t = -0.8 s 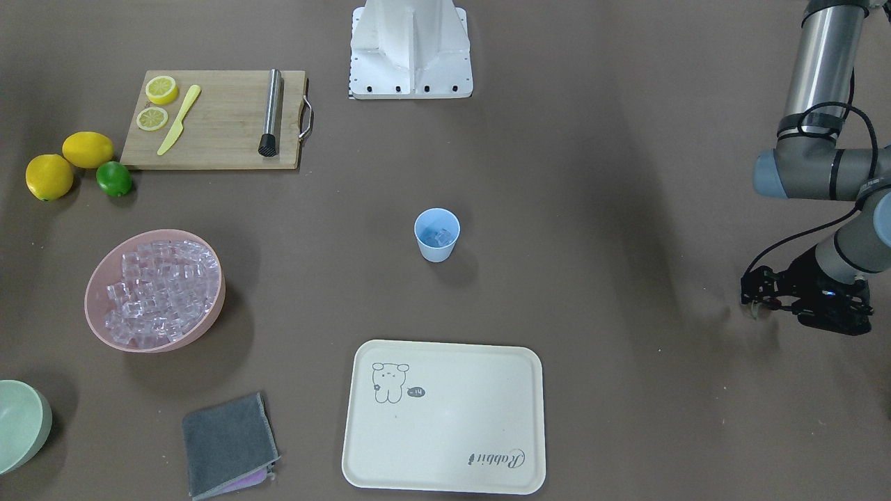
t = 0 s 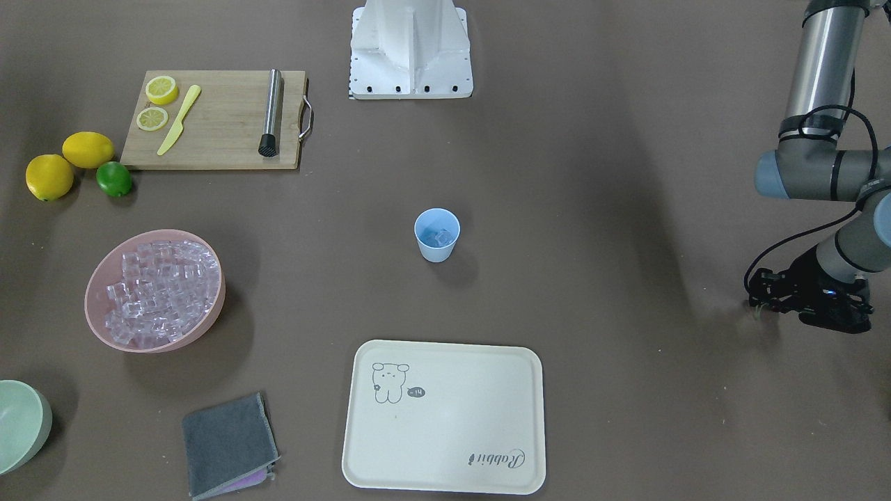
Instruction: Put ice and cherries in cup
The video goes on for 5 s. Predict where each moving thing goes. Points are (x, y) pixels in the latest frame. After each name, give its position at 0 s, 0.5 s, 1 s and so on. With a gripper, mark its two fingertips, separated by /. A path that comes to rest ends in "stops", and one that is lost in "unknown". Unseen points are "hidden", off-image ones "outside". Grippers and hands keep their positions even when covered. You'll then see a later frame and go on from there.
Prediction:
dark red cherry: (760, 305) (766, 308) (696, 294) (580, 270) (480, 242) (439, 231) (432, 234) stops
robot's left gripper: (779, 309)/(748, 302) (771, 309)/(756, 306) (755, 311)/(739, 309) (606, 276)/(590, 276) (467, 236)/(450, 238) (450, 226)/(429, 229) (467, 213)/(418, 219) (527, 232)/(478, 237) (786, 291)/(735, 294) outside outside

